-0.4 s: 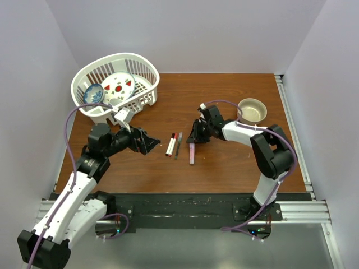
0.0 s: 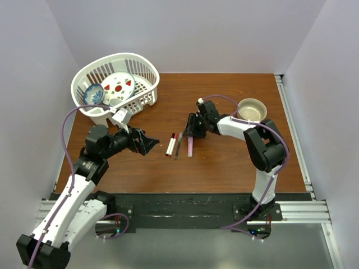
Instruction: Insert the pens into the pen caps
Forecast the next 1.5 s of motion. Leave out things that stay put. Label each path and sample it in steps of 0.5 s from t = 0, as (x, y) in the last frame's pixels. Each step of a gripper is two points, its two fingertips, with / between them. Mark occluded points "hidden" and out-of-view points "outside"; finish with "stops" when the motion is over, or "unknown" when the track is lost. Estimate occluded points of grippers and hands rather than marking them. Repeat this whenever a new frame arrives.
robot's right gripper: (184, 135)/(191, 136) (184, 128)/(199, 129) (195, 126)/(210, 123) (199, 134)/(214, 129)

